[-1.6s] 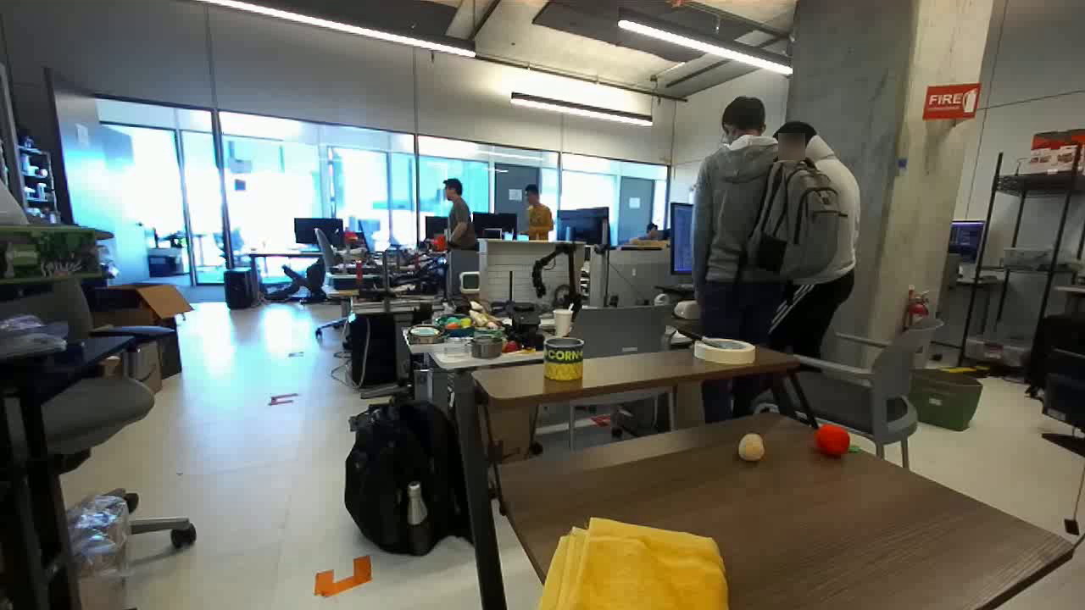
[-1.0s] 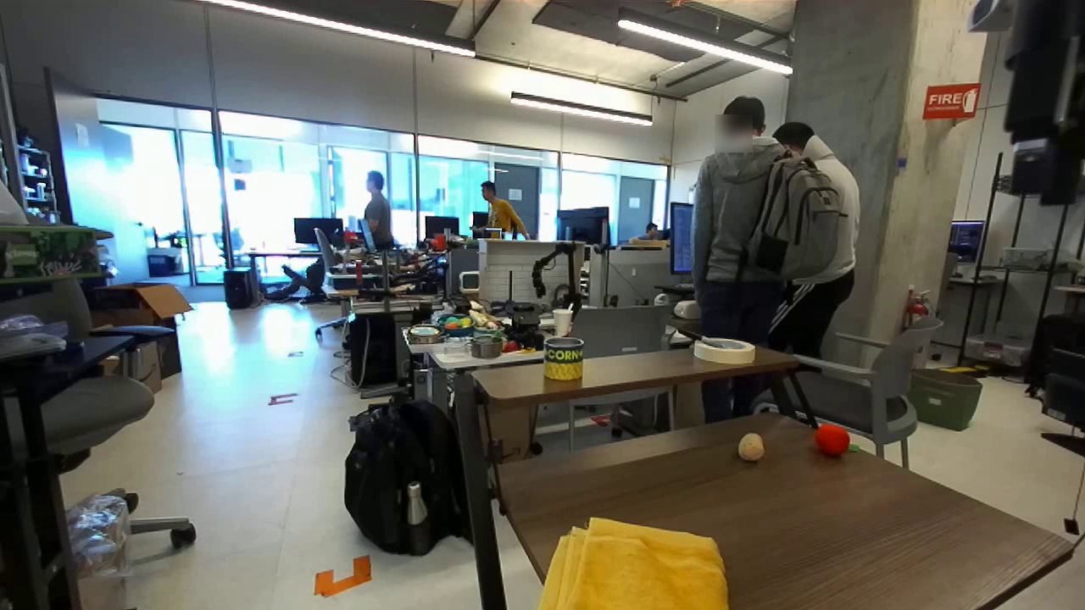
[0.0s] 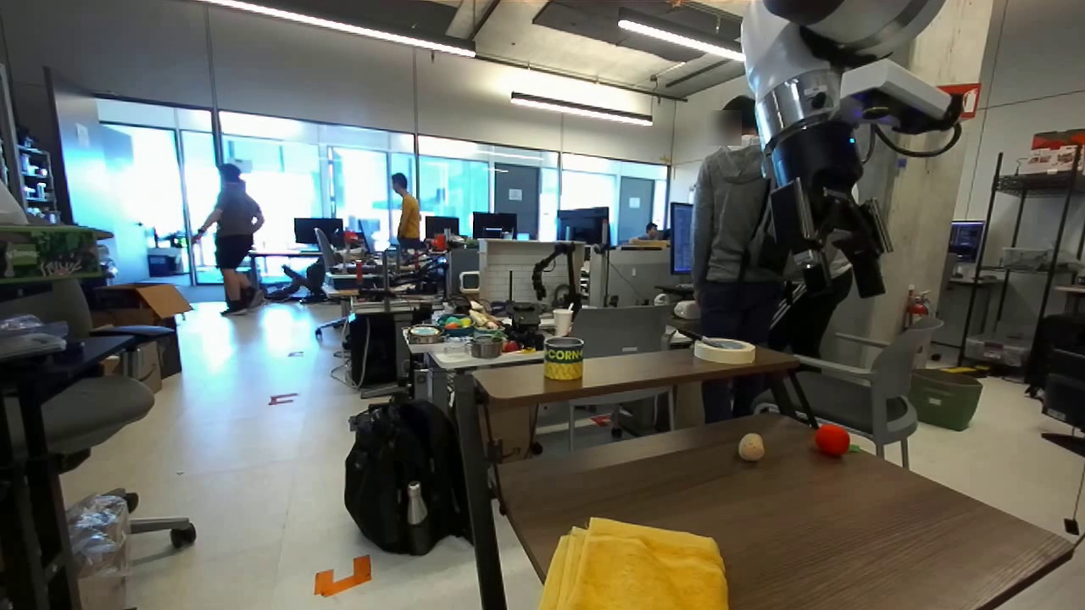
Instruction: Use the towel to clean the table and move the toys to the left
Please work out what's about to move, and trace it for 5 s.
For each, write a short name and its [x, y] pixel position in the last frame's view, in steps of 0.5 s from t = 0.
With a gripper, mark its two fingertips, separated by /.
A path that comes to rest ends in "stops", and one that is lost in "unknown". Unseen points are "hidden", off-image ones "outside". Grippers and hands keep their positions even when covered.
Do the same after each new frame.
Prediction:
yellow towel: [636, 579] [636, 579] [636, 579] [636, 579] [636, 579] [636, 579] [645, 579] [696, 566] [743, 543] [747, 532] [746, 503]
gripper: [873, 295]/[824, 293] [821, 323]/[771, 327] [723, 392]/[688, 435] [718, 429]/[686, 483] [717, 475]/[682, 518] [665, 541]/[630, 586] [664, 554]/[629, 603] [746, 581]/outside [793, 553]/[745, 574] [787, 543]/[735, 562] [808, 513]/[749, 512]

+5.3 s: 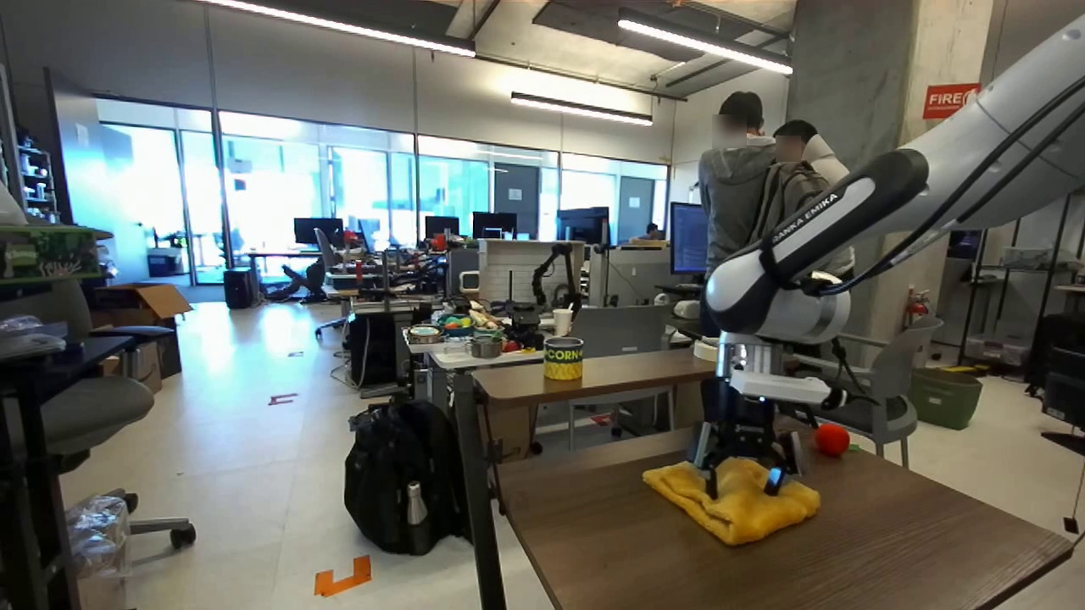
yellow towel: [732, 498] [672, 500] [664, 498] [660, 497] [614, 507] [649, 470] [671, 480] [633, 543] [689, 522] [706, 505] [676, 499]
gripper: [773, 506]/[715, 501] [703, 494]/[644, 492] [708, 497]/[649, 495] [696, 489]/[638, 492] [633, 490]/[576, 507] [661, 466]/[608, 466] [693, 487]/[639, 478] [659, 547]/[600, 550] [714, 540]/[653, 539] [743, 521]/[683, 515] [688, 495]/[627, 497]

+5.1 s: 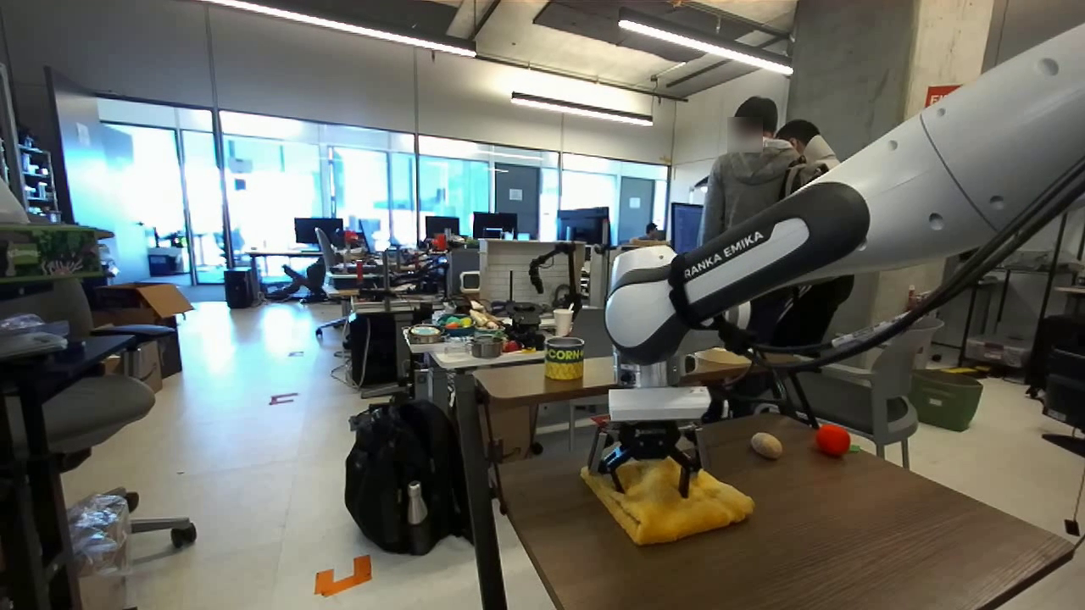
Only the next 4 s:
yellow towel: [666, 498] [669, 497] [658, 500] [632, 516] [634, 554] [702, 568] [802, 531] [836, 520] [838, 524]
gripper: [683, 496]/[621, 499] [687, 494]/[626, 497] [675, 508]/[616, 513] [648, 518]/[595, 537] [646, 577]/outside [729, 575]/outside [824, 537]/[766, 551] [854, 538]/[789, 542] [851, 538]/[787, 543]

